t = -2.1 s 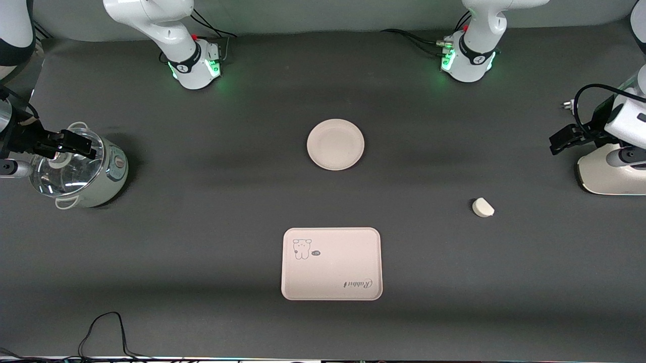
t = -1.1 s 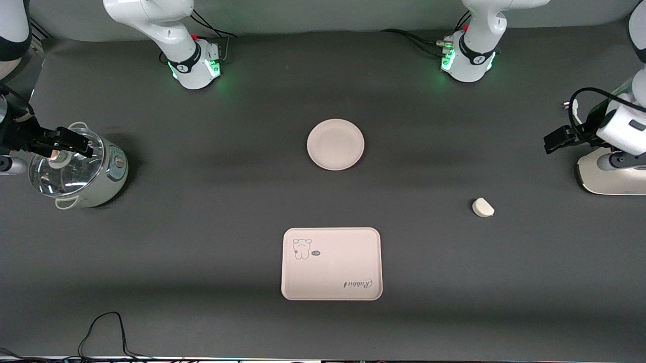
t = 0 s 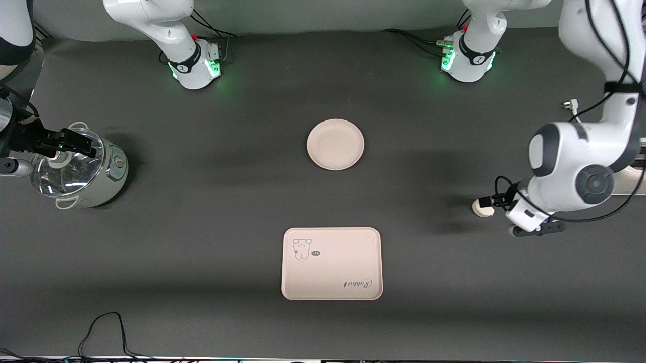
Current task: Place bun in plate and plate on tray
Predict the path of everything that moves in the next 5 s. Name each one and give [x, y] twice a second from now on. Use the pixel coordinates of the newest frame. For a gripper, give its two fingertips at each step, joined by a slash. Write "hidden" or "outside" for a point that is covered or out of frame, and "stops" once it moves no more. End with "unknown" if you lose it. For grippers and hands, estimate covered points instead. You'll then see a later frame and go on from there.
small white bun: [483, 208] [483, 208] [500, 194] [516, 180] [526, 172] hidden hidden hidden hidden hidden [332, 153]
robot's left gripper: [483, 203]/[512, 200] [470, 210]/[496, 206] [474, 207]/[491, 203] [494, 197]/[502, 196] [534, 147]/[545, 145] [503, 140]/[514, 137] [389, 134]/[399, 131] [340, 141]/[347, 138] [329, 147]/[338, 143] [327, 152]/[348, 142] [402, 167]/[429, 150]

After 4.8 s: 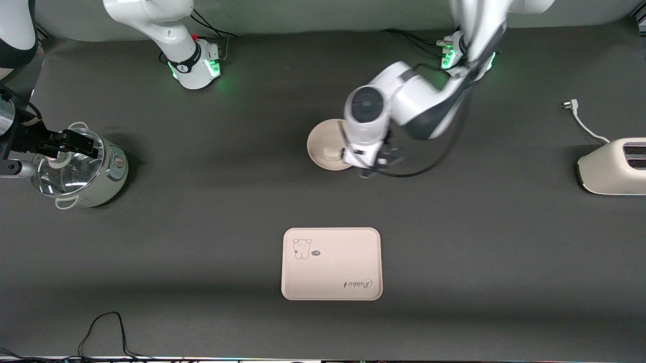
robot's left gripper: [353, 158]/[378, 143] [464, 176]/[495, 160] [532, 176]/[569, 165] [545, 168]/[584, 158] [558, 163]/[597, 151] [554, 157]/[593, 145] [552, 156]/[591, 145] stops
robot's right gripper: [58, 154]/[95, 155] [89, 149]/[124, 146] [181, 126]/[216, 126] [250, 100]/[284, 98] [282, 92]/[315, 88] [283, 115]/[312, 113] [289, 135]/[315, 134] [293, 148]/[317, 147] [296, 150]/[318, 150] [305, 153]/[312, 152] [309, 153]/[310, 153]

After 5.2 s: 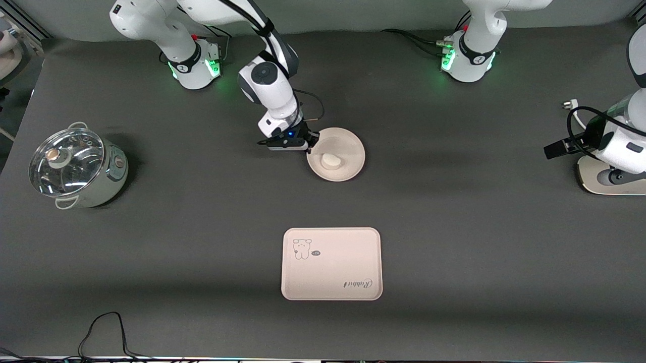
small white bun: [331, 160] [328, 146] [326, 168] [329, 226] [324, 259] [324, 265] stops
round cream plate: [336, 154] [334, 137] [333, 159] [337, 216] [332, 250] [332, 256] stops
robot's right gripper: [308, 152]/[309, 152] [302, 136]/[303, 136] [299, 152]/[300, 152] [305, 210]/[306, 210] [297, 247]/[298, 247] [301, 249]/[302, 249] [301, 250]/[303, 251] [293, 246]/[311, 250] [256, 225]/[286, 232] [149, 176]/[183, 178] [63, 149]/[99, 147]

